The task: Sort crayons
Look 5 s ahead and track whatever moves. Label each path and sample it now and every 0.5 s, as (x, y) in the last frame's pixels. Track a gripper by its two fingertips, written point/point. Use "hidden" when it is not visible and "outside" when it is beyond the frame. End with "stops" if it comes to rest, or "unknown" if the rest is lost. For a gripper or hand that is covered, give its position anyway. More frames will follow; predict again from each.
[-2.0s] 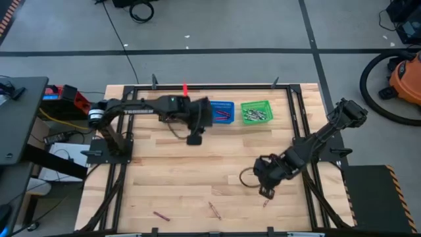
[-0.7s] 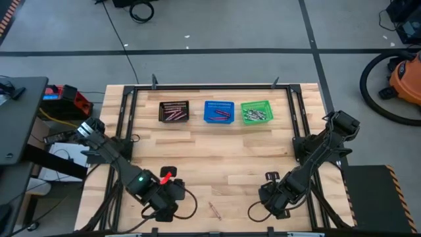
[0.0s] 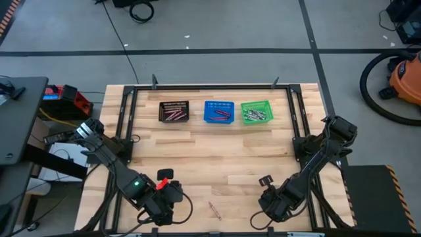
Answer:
pink crayon: hidden hidden hidden hidden hidden hidden hidden hidden (236, 197) (227, 198) (225, 195)
robot's left gripper: (177, 195)/(177, 200) (178, 195)/(178, 199) (178, 195)/(178, 199) (178, 194)/(178, 199) (179, 194)/(179, 198) (179, 193)/(179, 198) (187, 188)/(187, 193) (198, 188)/(198, 193) (210, 188)/(211, 193) (224, 194)/(224, 199) (227, 194)/(227, 199)
robot's right gripper: (269, 202)/(267, 199) (270, 202)/(268, 198) (271, 200)/(268, 196) (270, 199)/(267, 196) (268, 196)/(267, 195) (267, 197)/(267, 197) (258, 198)/(258, 198) (248, 196)/(248, 196) (236, 197)/(236, 197) (229, 196)/(229, 196) (226, 193)/(226, 192)

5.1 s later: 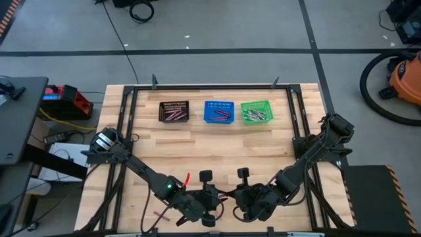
pink crayon: (225, 195) (224, 195) (219, 183) hidden hidden hidden hidden hidden (174, 111) stops
robot's left gripper: (227, 193)/(228, 198) (227, 194)/(227, 196) (223, 182)/(223, 183) (212, 155)/(212, 156) (197, 129)/(197, 130) (186, 113)/(186, 114) (178, 113)/(178, 113) (176, 110)/(177, 111) (176, 110)/(179, 113) (182, 127)/(183, 131) (177, 164)/(177, 168)

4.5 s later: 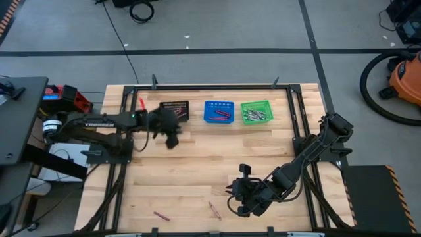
robot's left gripper: (182, 127)/(183, 131) (177, 164)/(177, 168) (166, 184)/(166, 189) (163, 200)/(162, 205) (161, 212)/(160, 217) (159, 215)/(158, 220) (159, 212)/(157, 218) (160, 212)/(158, 217) (161, 214)/(160, 220) (162, 214)/(160, 219) (162, 213)/(161, 214)

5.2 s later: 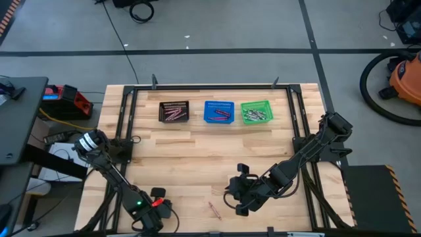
magenta crayon: hidden hidden hidden (202, 198) (204, 195) (206, 193) (207, 191) (207, 188) (206, 176) (207, 151) (209, 126)
robot's left gripper: (162, 213)/(162, 214) (171, 211)/(171, 211) (190, 207)/(190, 208) (206, 197)/(206, 198) (208, 194)/(208, 195) (210, 191)/(210, 192) (211, 189)/(211, 190) (211, 188)/(211, 189) (206, 175)/(207, 181) (201, 171)/(201, 176) (197, 169)/(197, 174)
robot's right gripper: (226, 192)/(226, 189) (227, 199)/(227, 196) (226, 202)/(226, 199) (219, 198)/(219, 194) (216, 196)/(215, 189) (210, 195)/(210, 187) (210, 193)/(209, 188) (210, 191)/(209, 189) (209, 182)/(209, 180) (206, 161)/(207, 160) (210, 134)/(210, 132)

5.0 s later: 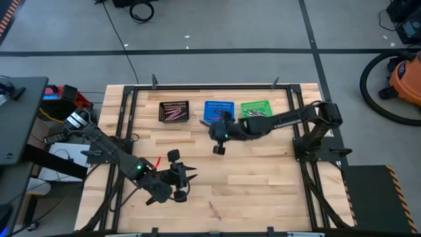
magenta crayon: (209, 126) hidden hidden (216, 115) stops
robot's left gripper: (197, 169)/(197, 174) (196, 169)/(196, 174) (195, 168)/(196, 173) (195, 168)/(195, 173) (195, 167)/(195, 172) (198, 171)/(199, 176) (204, 188)/(203, 193) (211, 194)/(210, 199) (215, 196)/(213, 201) (216, 203)/(213, 208) (215, 204)/(212, 208)
robot's right gripper: (210, 134)/(210, 132) (217, 115)/(218, 113) (223, 111)/(223, 110) (221, 114)/(222, 112) (220, 116)/(221, 113) (222, 116)/(224, 112) (232, 139)/(234, 134) (237, 158)/(238, 153) (240, 166)/(241, 161) stops

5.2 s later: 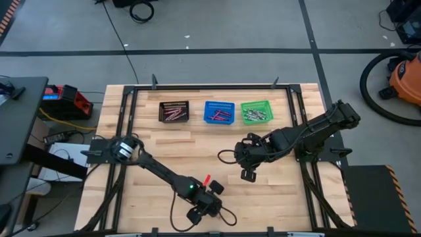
light pink crayon: (215, 211) (215, 211) (216, 210) hidden hidden (232, 205) (237, 207) (241, 208) (244, 208) stops
robot's left gripper: (214, 205)/(211, 209) (214, 205)/(211, 209) (211, 204)/(210, 205) (209, 202)/(209, 202) (212, 196)/(212, 196) (225, 201)/(225, 201) (232, 202)/(232, 203) (236, 203)/(235, 204) (238, 205)/(238, 205) stops
robot's right gripper: (239, 164)/(240, 158) (239, 164)/(240, 158) (239, 163)/(240, 158) (240, 165)/(241, 159) (249, 182)/(249, 176) (257, 199)/(257, 192) (256, 206)/(256, 199) (248, 210)/(249, 203) (249, 216)/(250, 209) (246, 212)/(247, 204) (245, 213)/(245, 205)

